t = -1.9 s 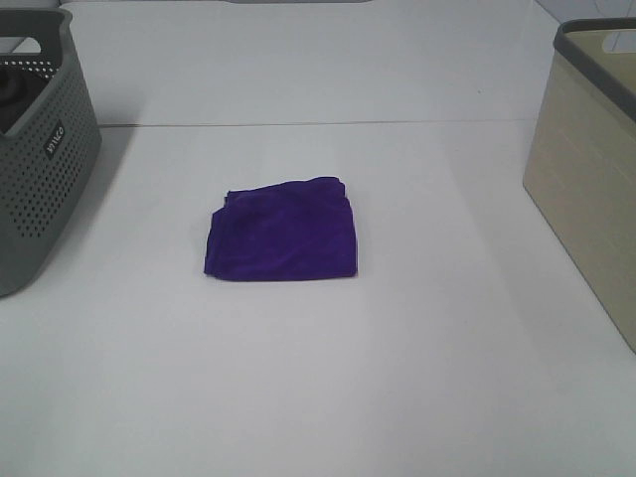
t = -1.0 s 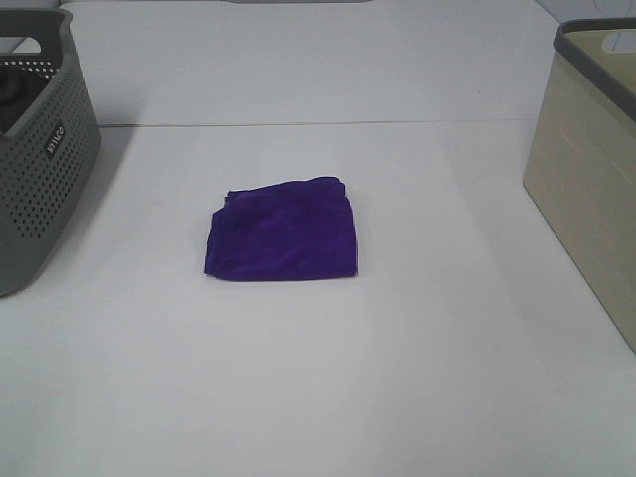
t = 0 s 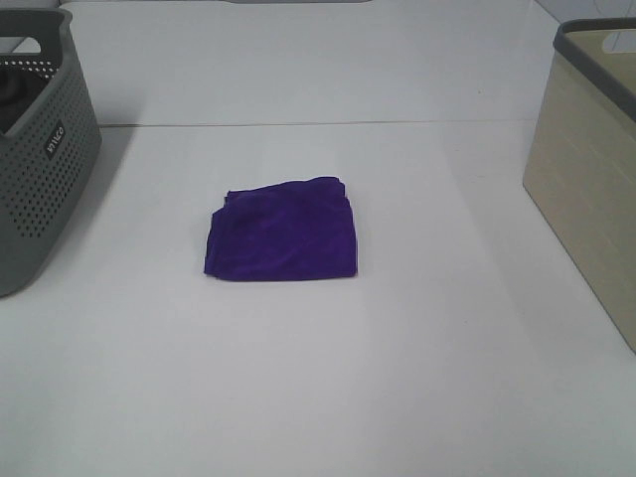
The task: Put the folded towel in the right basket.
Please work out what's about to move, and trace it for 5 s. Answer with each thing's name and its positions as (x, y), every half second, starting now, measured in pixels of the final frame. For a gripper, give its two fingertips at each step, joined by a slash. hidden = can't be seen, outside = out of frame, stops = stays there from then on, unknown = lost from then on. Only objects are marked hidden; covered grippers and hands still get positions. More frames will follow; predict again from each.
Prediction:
folded purple towel: (284, 233) (284, 233) (284, 233) (284, 233) (284, 233) (284, 233) (284, 233) (284, 233) (284, 233) (284, 233) (301, 189)
black robot gripper: outside outside outside outside outside outside outside (312, 204)/(374, 220) (312, 224)/(372, 237) (293, 228)/(354, 238) outside

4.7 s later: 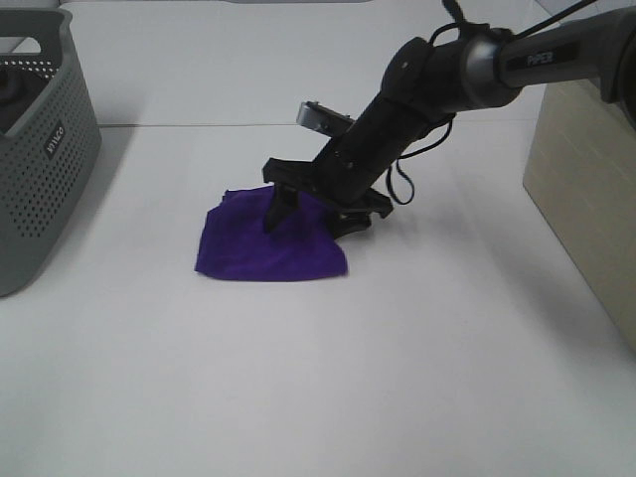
folded purple towel: (273, 234) (325, 151) (376, 68) (417, 2) hidden hidden hidden hidden hidden hidden hidden

